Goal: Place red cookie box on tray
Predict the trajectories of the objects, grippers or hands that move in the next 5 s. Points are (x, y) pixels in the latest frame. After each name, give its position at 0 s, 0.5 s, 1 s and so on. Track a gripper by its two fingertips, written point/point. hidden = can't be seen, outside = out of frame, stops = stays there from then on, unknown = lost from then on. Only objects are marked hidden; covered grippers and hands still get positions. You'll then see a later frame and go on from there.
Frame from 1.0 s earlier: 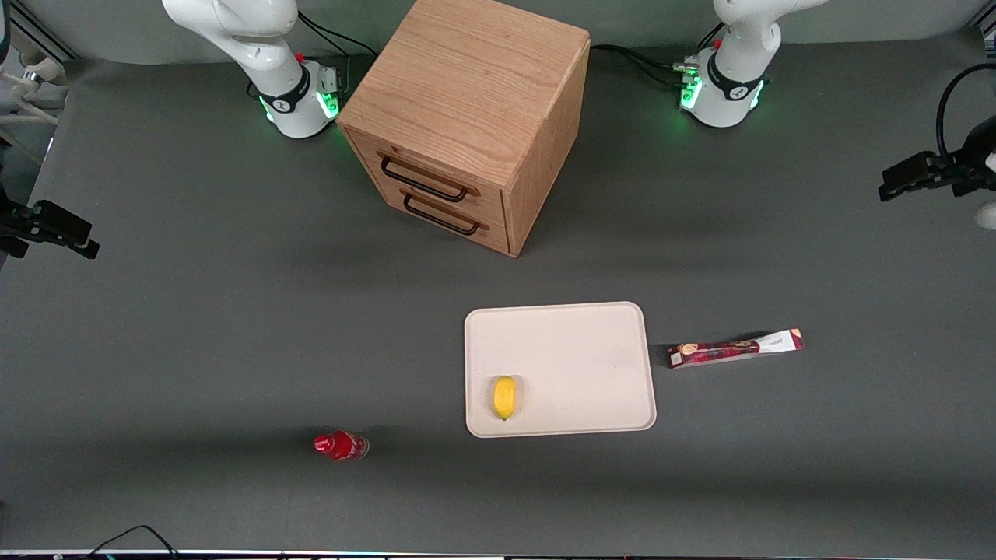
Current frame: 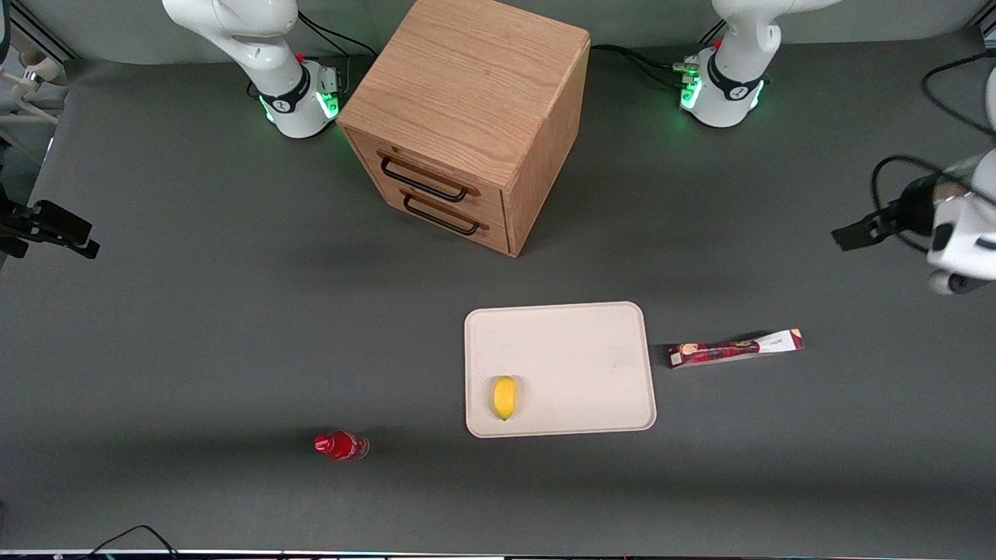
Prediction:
red cookie box: (736, 348) (736, 348) (736, 348) (736, 348) (735, 348) (729, 341) (718, 331) (678, 326) (635, 343) (628, 345) (626, 345)
gripper: (839, 234)/(894, 209) (800, 317)/(828, 274) (746, 369)/(762, 326) (731, 368)/(746, 328) (732, 354)/(738, 338) (748, 356)/(748, 354) (741, 340)/(742, 338) (668, 320)/(670, 319) (628, 349)/(630, 348) (625, 348)/(632, 346) (636, 351)/(678, 340)

